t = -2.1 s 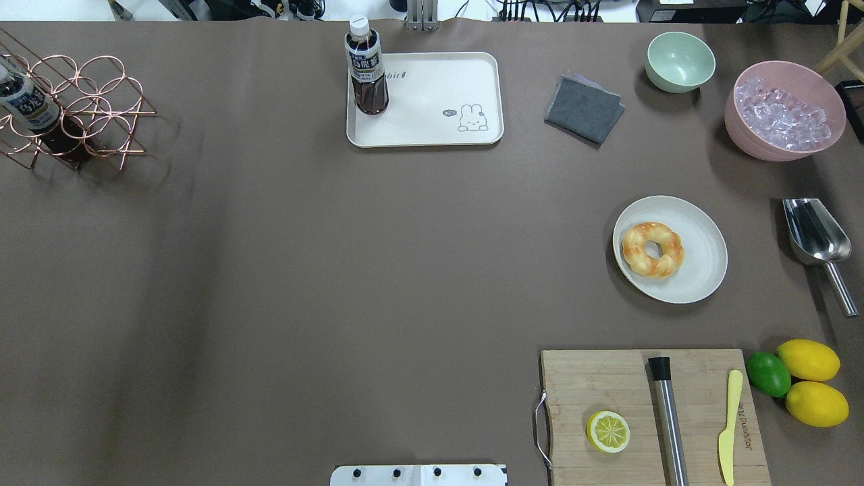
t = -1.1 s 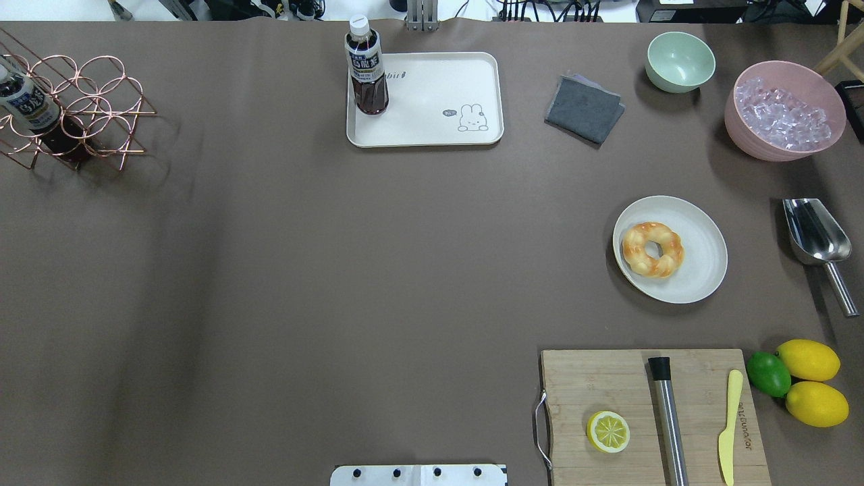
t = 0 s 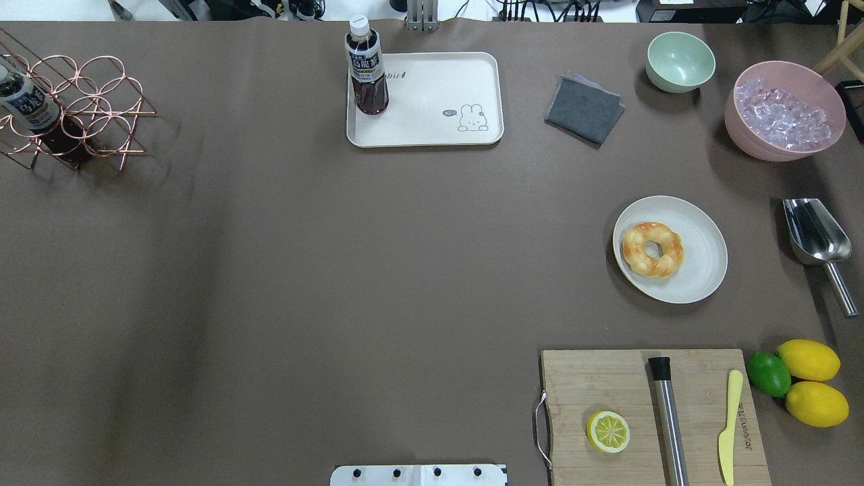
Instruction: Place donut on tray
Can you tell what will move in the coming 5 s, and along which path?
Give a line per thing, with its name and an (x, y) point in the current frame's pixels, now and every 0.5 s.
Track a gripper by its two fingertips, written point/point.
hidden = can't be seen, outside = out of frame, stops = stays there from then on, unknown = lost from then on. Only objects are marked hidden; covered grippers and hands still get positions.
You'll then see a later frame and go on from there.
black robot gripper: outside outside outside outside outside (813, 186)/(819, 193) (762, 214)/(772, 220) (730, 232)/(741, 236) (710, 243)/(721, 246) (703, 250)/(709, 252) (706, 248)/(709, 252)

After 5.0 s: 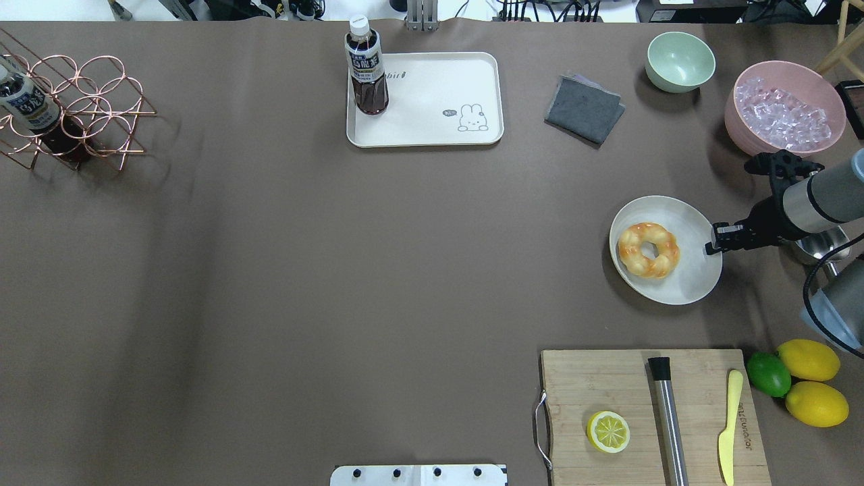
white round plate: (666, 250) (632, 227) (605, 194) (559, 150) (508, 111) (484, 99) (459, 87) (442, 86) (439, 96) stops
golden donut: (648, 250) (614, 228) (587, 196) (542, 152) (494, 114) (470, 101) (446, 89) (431, 83) stops
black robot gripper: (706, 248)/(709, 252) (681, 224)/(683, 228) (654, 193)/(658, 198) (608, 152)/(611, 156) (556, 115)/(559, 119) (529, 102)/(533, 106) (502, 89)/(506, 93) (479, 79)/(497, 86) (478, 69)/(521, 84) (513, 52)/(558, 72) (567, 48)/(616, 72)

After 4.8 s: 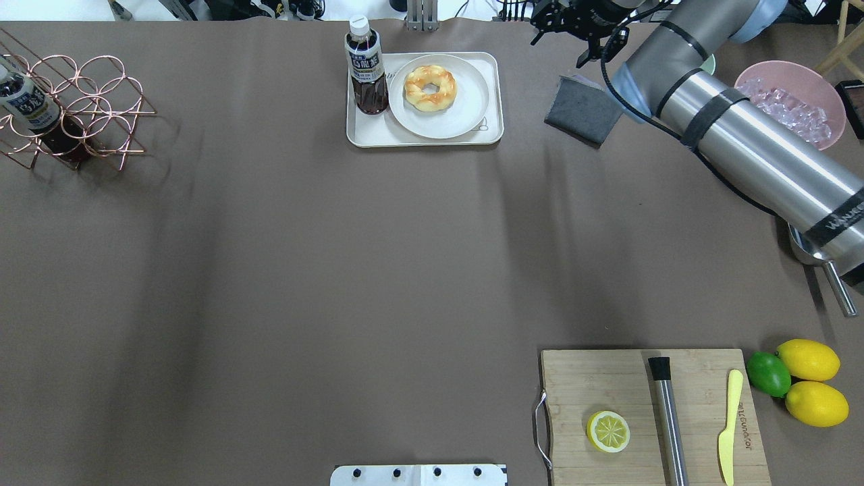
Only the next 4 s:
black robot gripper: (532, 43)/(578, 66) (604, 53)/(657, 77) (720, 106)/(778, 122) outside outside outside outside outside outside

